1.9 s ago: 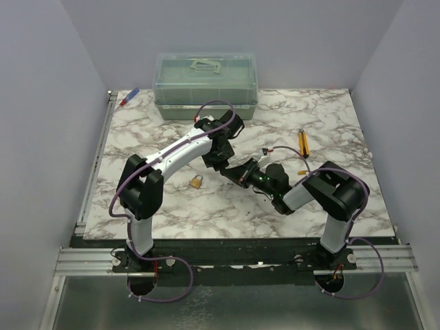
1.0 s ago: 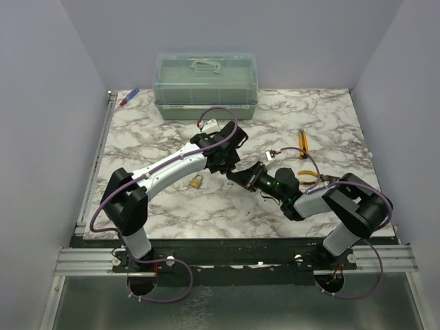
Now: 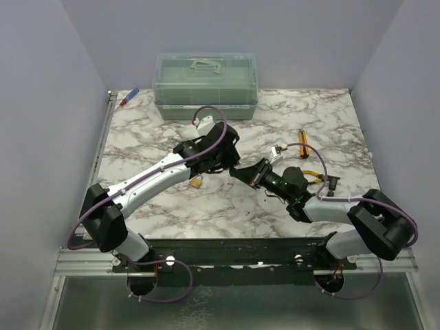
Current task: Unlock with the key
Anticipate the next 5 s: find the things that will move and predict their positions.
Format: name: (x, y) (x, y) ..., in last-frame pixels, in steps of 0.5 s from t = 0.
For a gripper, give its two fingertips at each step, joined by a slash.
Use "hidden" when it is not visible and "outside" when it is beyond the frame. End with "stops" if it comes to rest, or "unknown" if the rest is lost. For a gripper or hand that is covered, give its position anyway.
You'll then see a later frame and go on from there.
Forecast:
black padlock: hidden hidden hidden (233, 160) (237, 162) (236, 160) (238, 157) (242, 151) (240, 158) (239, 162) (239, 162)
key with black head: hidden hidden hidden (236, 172) (239, 174) (239, 172) (241, 170) (248, 168) (248, 175) (248, 179) (247, 180)
robot's left gripper: (225, 162)/(238, 156) (224, 157)/(237, 152) (223, 155)/(236, 150) (229, 159)/(242, 153) (232, 163)/(245, 157) (230, 160)/(242, 153) (228, 161)/(249, 150) (214, 156)/(231, 154) (225, 154)/(235, 158) (234, 159)/(239, 161) (239, 160)/(241, 161)
robot's right gripper: (232, 170)/(232, 170) (231, 166)/(231, 167) (229, 165)/(229, 165) (235, 165)/(240, 165) (239, 163)/(247, 162) (236, 158)/(240, 158) (239, 157)/(243, 158) (246, 155)/(248, 156) (245, 164)/(244, 163) stops

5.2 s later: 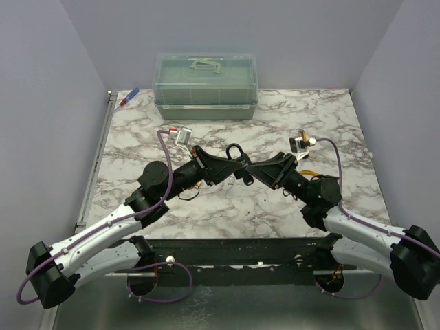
black padlock: (239, 162) (236, 159) (232, 152) (231, 147) (231, 149) (232, 150) (232, 151) (232, 151) (231, 149) (231, 146) (231, 145)
key with black head: (247, 180) (244, 176) (240, 168) (239, 163) (239, 164) (240, 165) hidden hidden hidden hidden hidden
robot's left gripper: (238, 161)/(240, 162) (234, 161)/(237, 162) (230, 153)/(233, 152) (228, 148)/(232, 147) (229, 150)/(233, 148) (229, 150)/(233, 149) (230, 152)/(235, 150) (231, 152)/(235, 150) (230, 151)/(234, 150) stops
robot's right gripper: (247, 166)/(244, 164) (247, 167)/(249, 162) (247, 168)/(258, 161) (241, 172)/(253, 163) (238, 170)/(248, 162) (236, 171)/(245, 165) (236, 168)/(242, 163) (237, 167)/(240, 165) (235, 166)/(238, 164) (232, 164)/(235, 162) (231, 166)/(233, 164)

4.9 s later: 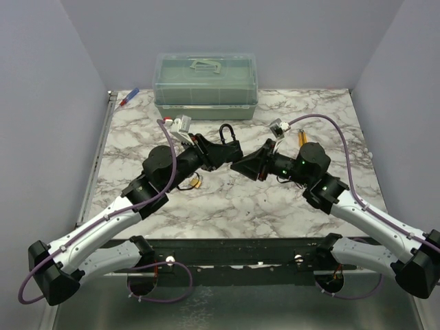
black padlock: (231, 144) (232, 146) (229, 145) (228, 147) (229, 146) (230, 147) (236, 153) (233, 170) (230, 179) (227, 180) (226, 179)
robot's left gripper: (230, 147)/(234, 147) (230, 149)/(233, 150) (227, 148)/(231, 147) (227, 149)/(231, 147) (228, 147)/(232, 146) (229, 147)/(232, 145) (220, 150)/(235, 144) (216, 151)/(229, 153) (217, 161)/(225, 177) (221, 161)/(229, 179) (225, 164)/(229, 173)
robot's right gripper: (232, 165)/(234, 162) (232, 171)/(235, 164) (233, 171)/(243, 155) (226, 159)/(244, 147) (224, 158)/(241, 146) (226, 156)/(237, 148) (233, 165)/(243, 157) (234, 185)/(239, 173) (234, 193)/(234, 180) (232, 194)/(228, 182) (229, 194)/(226, 183)

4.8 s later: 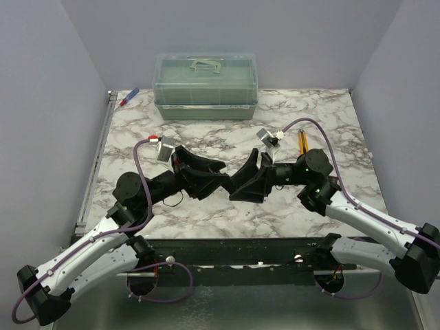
black padlock: (225, 181) (226, 174) (228, 168) (229, 166) (226, 171) (223, 175) (224, 166) (228, 161) (235, 158) (245, 153) (251, 150)
robot's left gripper: (224, 163)/(228, 174) (223, 162)/(228, 168) (218, 163)/(225, 159) (206, 159)/(221, 157) (208, 163)/(220, 169) (214, 164)/(220, 168) (216, 165)/(221, 163) (211, 171)/(219, 163) (186, 171)/(206, 163) (168, 168)/(194, 165) (166, 168)/(193, 167)
robot's right gripper: (230, 195)/(226, 184) (228, 188)/(228, 177) (228, 178)/(236, 168) (231, 177)/(238, 168) (230, 186)/(233, 176) (227, 187)/(230, 176) (226, 176)/(234, 167) (230, 171)/(241, 163) (237, 167)/(250, 162) (248, 159)/(261, 157) (249, 156)/(262, 155)

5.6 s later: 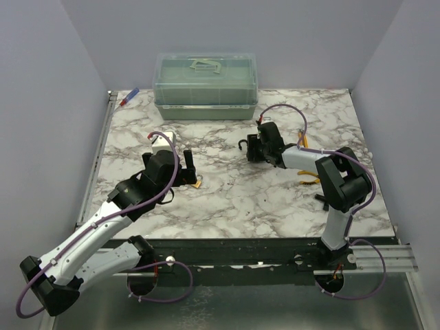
robot's left gripper: (168, 169)/(194, 168) (168, 169)/(194, 168) (173, 174)/(198, 173) (160, 186)/(184, 177) (140, 205)/(153, 190) (148, 209)/(153, 200) (149, 207)/(153, 200) (148, 206)/(152, 200) (148, 205)/(150, 203) (153, 201)/(153, 201) (154, 196)/(154, 196)
robot's right gripper: (249, 154)/(262, 153) (245, 154)/(263, 152) (248, 142)/(270, 141) (255, 157)/(276, 157) (251, 163)/(271, 163) (251, 165)/(270, 165) (250, 166)/(269, 165) (250, 166)/(269, 166) (250, 167)/(269, 166) (250, 169)/(269, 168) (249, 173)/(266, 173)

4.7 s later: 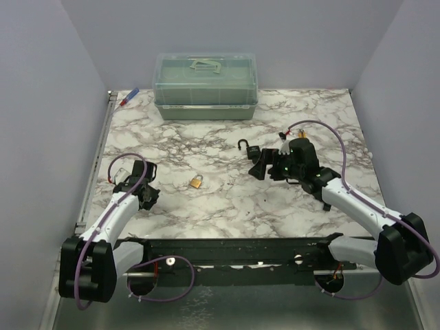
robot's left gripper: (153, 199)/(153, 199) (154, 196)/(154, 196) (154, 197)/(154, 197) (151, 195)/(157, 186) (131, 176)/(147, 159) (177, 156)/(197, 149) (176, 155)/(196, 147) (157, 152)/(178, 141) (133, 154)/(155, 140) (130, 162)/(154, 149) (134, 164)/(157, 153)
robot's right gripper: (250, 171)/(268, 171) (248, 174)/(264, 174) (246, 174)/(262, 175) (239, 183)/(255, 181) (237, 182)/(254, 180) (239, 175)/(257, 174) (222, 175)/(241, 174) (182, 202)/(199, 191) (146, 240)/(156, 221) (136, 238)/(146, 218) (134, 239)/(141, 219)

